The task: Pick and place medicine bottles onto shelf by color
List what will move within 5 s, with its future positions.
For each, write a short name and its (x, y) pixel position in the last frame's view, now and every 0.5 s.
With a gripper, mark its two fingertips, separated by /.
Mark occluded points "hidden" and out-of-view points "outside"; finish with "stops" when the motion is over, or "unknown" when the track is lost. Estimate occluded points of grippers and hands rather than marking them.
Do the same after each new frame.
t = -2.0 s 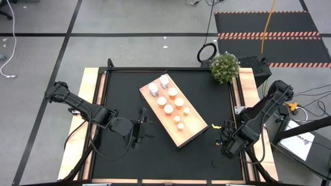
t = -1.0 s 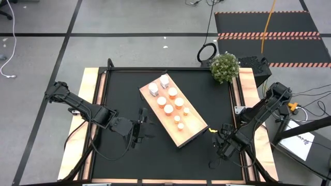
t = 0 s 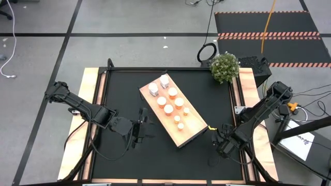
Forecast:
small yellow bottle with white cap: hidden (219, 142) (219, 136) (221, 126) (215, 116) (197, 118) (191, 119) stops
left gripper: (156, 125)/(155, 136) (156, 125)/(155, 136) (156, 125)/(155, 136) (156, 125)/(156, 136) (156, 125)/(156, 136) (156, 125)/(156, 136) (156, 125)/(156, 136) (157, 125)/(157, 136) (157, 125)/(157, 136) (156, 124)/(156, 136) (151, 119)/(151, 132)
right gripper: (216, 140)/(216, 145) (217, 138)/(219, 144) (219, 132)/(221, 139) (222, 121)/(224, 128) (216, 113)/(218, 119) (197, 115)/(198, 121) (191, 116)/(192, 122) (191, 116)/(192, 122) (191, 115)/(192, 123) (190, 113)/(192, 122) (190, 107)/(192, 116)

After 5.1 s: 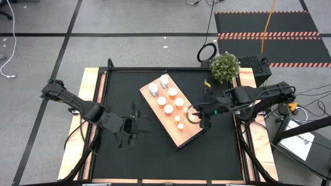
left gripper: (150, 118)/(149, 131) (141, 107)/(143, 119) (141, 109)/(140, 116) (142, 108)/(141, 111) (142, 108)/(141, 109) (140, 109)/(140, 110) (138, 109)/(138, 110) (137, 109)/(137, 110) (135, 109)/(135, 110) (132, 110)/(132, 111) (130, 111)/(130, 112)
right gripper: (190, 105)/(192, 115) (198, 101)/(200, 111) (200, 102)/(201, 105) (203, 104)/(203, 105) (205, 106)/(205, 107) (205, 107)/(205, 108) (205, 107)/(205, 108) (207, 108)/(207, 109) (211, 110)/(211, 111) stops

